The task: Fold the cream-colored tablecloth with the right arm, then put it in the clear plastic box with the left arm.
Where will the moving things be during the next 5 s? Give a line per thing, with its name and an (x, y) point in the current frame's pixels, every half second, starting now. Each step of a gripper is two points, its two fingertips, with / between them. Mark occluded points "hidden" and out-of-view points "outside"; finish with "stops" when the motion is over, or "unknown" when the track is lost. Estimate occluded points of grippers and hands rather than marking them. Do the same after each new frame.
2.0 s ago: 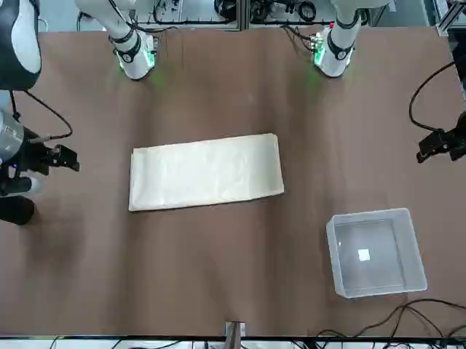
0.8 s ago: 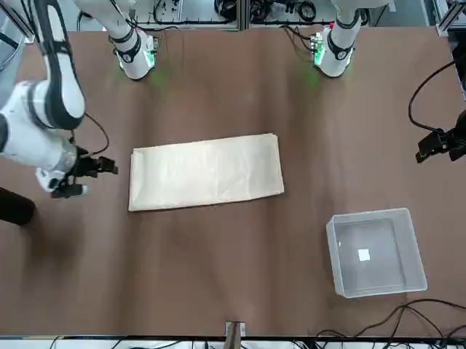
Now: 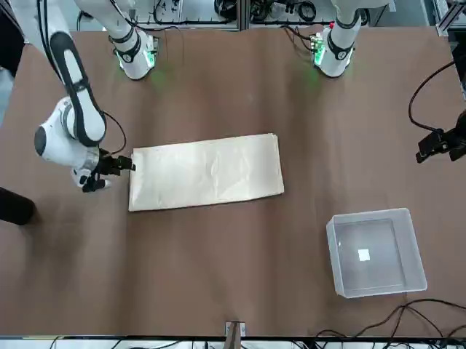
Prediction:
cream tablecloth: (206, 172) (206, 172) (206, 172) (206, 173) (207, 173) (209, 170) (214, 163) (221, 158) (230, 159) (236, 161) (239, 162)
left gripper: (133, 161)/(135, 169) (136, 167)/(140, 174) (137, 173)/(138, 177) (137, 177)/(138, 179) (137, 175)/(138, 178) (145, 161)/(146, 164) (166, 135)/(166, 139) (186, 117)/(185, 122) (212, 123)/(211, 127) (233, 128)/(232, 132) (249, 129)/(248, 134)

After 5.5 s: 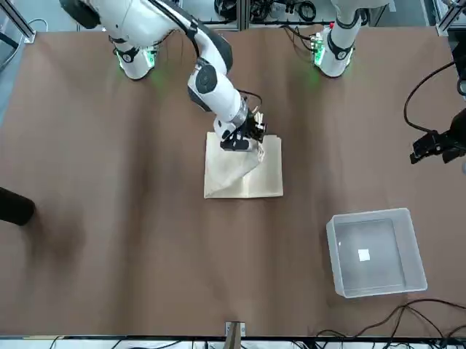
left gripper: (265, 131)/(264, 135) (267, 132)/(266, 136) (271, 132)/(269, 145) (236, 151)/(236, 163) (202, 171)/(203, 181) (110, 169)/(110, 182) (59, 154)/(61, 166) (55, 149)/(56, 161) (47, 150)/(48, 161) (44, 153)/(45, 164) (42, 158)/(42, 169)
right gripper: (414, 148)/(411, 161) (412, 148)/(410, 161) (408, 148)/(406, 161) (363, 152)/(361, 164) (319, 155)/(317, 166) (292, 160)/(290, 170) (275, 165)/(274, 174) (271, 164)/(269, 173) (267, 164)/(266, 173) (267, 168)/(265, 175) (275, 172)/(273, 175)

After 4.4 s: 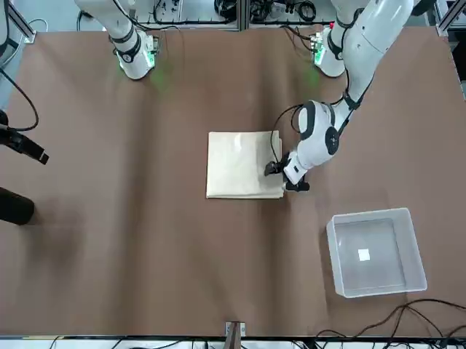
cream tablecloth: (245, 165) (244, 165) (263, 165) (269, 166) (272, 168) (275, 169) (270, 167) (265, 164) (260, 161) (257, 160) (255, 162)
left gripper: (45, 152)/(46, 163) (42, 158)/(42, 169) (42, 158)/(42, 169) (43, 159)/(43, 170) (45, 159)/(46, 170) (47, 160)/(48, 171) (50, 161)/(51, 172) (53, 163)/(54, 173) (56, 164)/(57, 175) (60, 165)/(60, 176) (64, 166)/(65, 177)
right gripper: (267, 167)/(264, 174) (271, 172)/(269, 176) (290, 169)/(289, 174) (286, 167)/(285, 172) (276, 166)/(276, 170) (267, 164)/(267, 168) (261, 156)/(260, 159) (255, 147)/(253, 151) (249, 141)/(247, 144) (244, 142)/(243, 146) (243, 144)/(241, 147)

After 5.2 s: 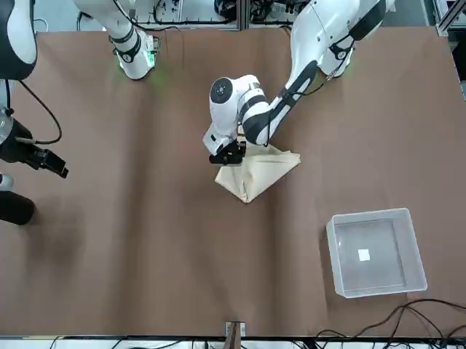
right gripper: (243, 145)/(241, 148) (244, 144)/(238, 151) (238, 148)/(233, 155) (232, 152)/(227, 159) (231, 153)/(226, 160) (230, 157)/(225, 163) (229, 161)/(223, 166) (227, 158)/(222, 165) (229, 152)/(223, 159) (231, 147)/(225, 153) (240, 148)/(232, 155)

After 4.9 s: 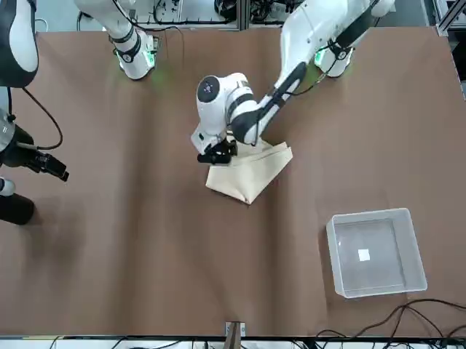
cream tablecloth: (247, 163) (247, 163) (247, 163) (247, 163) (247, 163) (247, 163) (247, 162) (242, 157) (240, 155) (241, 157) (261, 159)
right gripper: (235, 143)/(228, 151) (254, 162)/(247, 169) (253, 171)/(252, 180) (255, 178)/(253, 186) (255, 182)/(251, 191) (250, 181)/(247, 188) (241, 177)/(240, 185) (234, 172)/(232, 181) (235, 175)/(234, 180) (237, 175)/(235, 180) (250, 169)/(248, 173)

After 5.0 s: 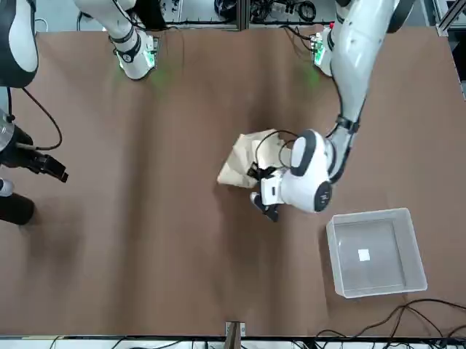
cream tablecloth: (261, 159) (307, 161) (364, 181) (396, 202) (397, 234) (392, 246) (387, 257) (383, 255) (376, 257) stops
left gripper: (66, 170)/(66, 182) (65, 172)/(65, 183) (64, 172)/(64, 183) (64, 172)/(64, 183) (66, 169)/(66, 181) (71, 170)/(70, 182) (76, 171)/(75, 182) stops
right gripper: (250, 169)/(248, 173) (296, 165)/(294, 169) (357, 174)/(355, 179) (390, 190)/(387, 195) (380, 221)/(378, 225) (371, 237)/(368, 241) (361, 253)/(359, 257) (358, 254)/(356, 258) (353, 247)/(349, 260) (352, 237)/(350, 252) (350, 228)/(351, 243)

